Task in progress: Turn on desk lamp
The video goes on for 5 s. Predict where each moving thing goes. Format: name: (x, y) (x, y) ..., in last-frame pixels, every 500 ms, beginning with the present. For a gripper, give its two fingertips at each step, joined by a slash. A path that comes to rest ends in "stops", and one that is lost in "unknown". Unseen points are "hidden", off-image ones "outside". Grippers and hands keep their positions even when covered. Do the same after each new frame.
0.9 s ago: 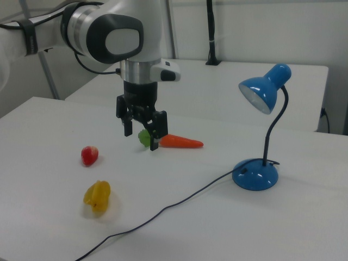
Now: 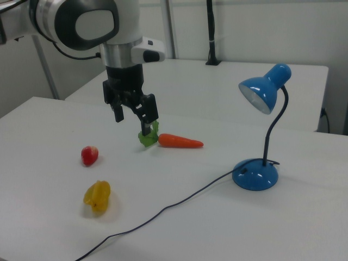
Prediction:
gripper: (148, 133)/(124, 122) (148, 135)/(127, 125) (140, 133)/(138, 132) (142, 133)/(142, 133) (172, 144)/(172, 144) (213, 154)/(213, 153) (246, 162)/(246, 162) (252, 163)/(252, 163) (249, 168)/(249, 168) stops

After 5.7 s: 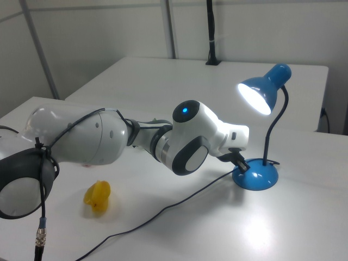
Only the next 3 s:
gripper: (251, 168)/(250, 168) (250, 163)/(249, 162) (199, 153)/(197, 151) (128, 141)/(125, 139) (86, 134)/(76, 129) (101, 123)/(79, 113) (109, 122)/(87, 112)

